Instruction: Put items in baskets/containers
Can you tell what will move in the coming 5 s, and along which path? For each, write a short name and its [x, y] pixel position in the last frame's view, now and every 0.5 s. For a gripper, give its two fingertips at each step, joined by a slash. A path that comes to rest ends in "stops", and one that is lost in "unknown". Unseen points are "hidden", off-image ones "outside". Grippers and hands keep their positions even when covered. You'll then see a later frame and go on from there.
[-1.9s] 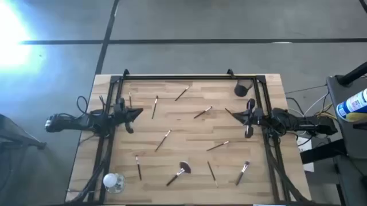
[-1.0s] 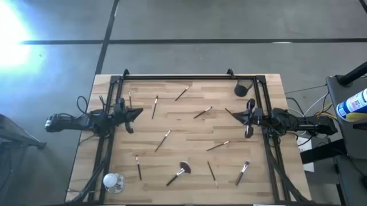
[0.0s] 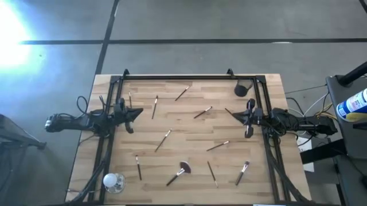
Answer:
thin black makeup brush: [233, 115] [233, 115] [233, 115] [233, 115] [233, 115] [233, 115] [233, 115] [227, 116] [213, 119] [190, 132] [175, 132]
robot's left gripper: [144, 111]/[144, 111] [144, 111]/[144, 111] [144, 111]/[144, 111] [143, 109]/[143, 109] [143, 108]/[143, 108] [145, 110]/[145, 110] [146, 112]/[146, 112] [147, 116]/[148, 116] [150, 124]/[152, 127] [157, 128]/[158, 131] [165, 133]/[166, 137]
robot's right gripper: [232, 115]/[232, 115] [232, 115]/[232, 115] [233, 114]/[233, 114] [235, 106]/[235, 106] [233, 104]/[234, 104] [239, 120]/[242, 117] [240, 123]/[243, 121] [238, 123]/[238, 123] [224, 119]/[224, 119] [199, 130]/[199, 130] [187, 128]/[187, 128]

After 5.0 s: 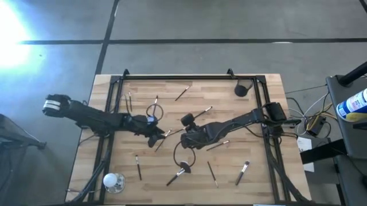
thin black makeup brush: [175, 132] [174, 129] [173, 126] [178, 119] [181, 116] [184, 114] [200, 101] hidden hidden hidden hidden
robot's left gripper: [165, 133]/[166, 137] [169, 135]/[169, 138] [170, 131]/[170, 132] [179, 123]/[179, 123] [185, 116]/[185, 116] [185, 117]/[185, 117] [180, 116]/[181, 121] [176, 118]/[177, 123] stops
robot's right gripper: [187, 128]/[187, 128] [184, 128]/[184, 128] [192, 125]/[192, 122] [189, 119]/[190, 113] [187, 109]/[188, 102] [186, 107]/[186, 106] [198, 96]/[198, 96] [240, 72]/[240, 72] [245, 72]/[246, 72] [242, 76]/[244, 76] [239, 81]/[242, 80]

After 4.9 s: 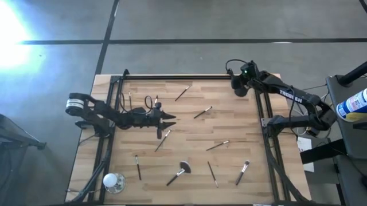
thin black makeup brush: [163, 141] [163, 141] [163, 141] [162, 140] [157, 134] [167, 132] [177, 130] [184, 128] [182, 130] [181, 130] [183, 132]
robot's left gripper: [176, 118]/[176, 122] [168, 128]/[168, 131] [168, 129]/[170, 133] [170, 126]/[172, 129] [171, 124]/[171, 124] [171, 124]/[171, 124] [186, 123]/[186, 123] [189, 123]/[189, 123] stops
robot's right gripper: [241, 79]/[244, 78] [225, 95]/[225, 95] [218, 102]/[218, 102] [217, 103]/[217, 103] [217, 103]/[217, 103] [204, 115]/[204, 115] [192, 125]/[192, 123] [188, 130]/[189, 124] [184, 131]/[185, 127] [184, 128]/[184, 128] [184, 125]/[184, 125]

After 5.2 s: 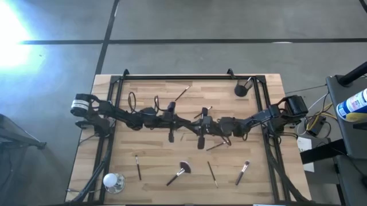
thin black makeup brush: [184, 134] [193, 142] [194, 144] [194, 144] [192, 143] [190, 141] [189, 140] [188, 137] [186, 135] [184, 130] [183, 127]
robot's left gripper: [190, 123]/[190, 123] [181, 129]/[181, 129] [180, 131]/[180, 131] [179, 131]/[179, 131] [179, 133]/[179, 135] [180, 137]/[180, 140] [181, 139]/[180, 143] [180, 141]/[180, 145] [180, 139]/[180, 140] [182, 135]/[182, 135] [183, 131]/[183, 131]
robot's right gripper: [184, 124]/[184, 124] [193, 124]/[193, 124] [206, 136]/[206, 134] [208, 145]/[209, 141] [210, 141]/[210, 141] [200, 134]/[200, 134] [205, 134]/[205, 134] [200, 132]/[200, 132] [202, 131]/[202, 130] [196, 132]/[198, 127] [191, 127]/[194, 119]

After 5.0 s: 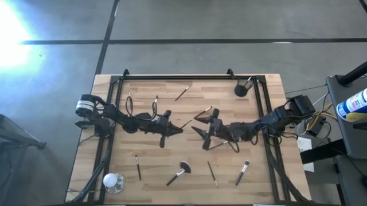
thin black makeup brush: [183, 127] [184, 126] [184, 126] [204, 108] hidden hidden hidden hidden hidden [245, 82] [245, 82]
robot's right gripper: [191, 127]/[194, 119] [188, 124]/[189, 118] [188, 122]/[188, 122] [202, 109]/[202, 109] [240, 74]/[240, 74] [247, 70]/[247, 70] [241, 76]/[241, 76] [243, 78]/[245, 78] [245, 76]/[249, 76] [235, 91]/[235, 91] [227, 123]/[227, 123]

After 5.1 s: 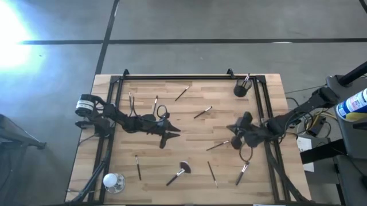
thin black makeup brush: [218, 146] [216, 144] [214, 142] [213, 140] [202, 141] [197, 144] [194, 144] [190, 142] [185, 140] [183, 131] [185, 126]
robot's left gripper: [181, 132]/[180, 136] [180, 133]/[180, 136] [180, 133]/[180, 136] [181, 136]/[181, 139] [185, 140]/[184, 144] [186, 146]/[185, 149] [184, 144]/[184, 148] [184, 146]/[184, 149] [184, 142]/[184, 143] [184, 132]/[184, 132] [187, 125]/[187, 126]
robot's right gripper: [227, 128]/[227, 128] [226, 145]/[227, 142] [229, 143]/[229, 139] [226, 142]/[226, 142] [216, 140]/[216, 140] [213, 140]/[213, 140] [203, 139]/[203, 139] [199, 137]/[199, 137] [205, 133]/[205, 131] [195, 132]/[196, 127] [188, 124]/[190, 118]

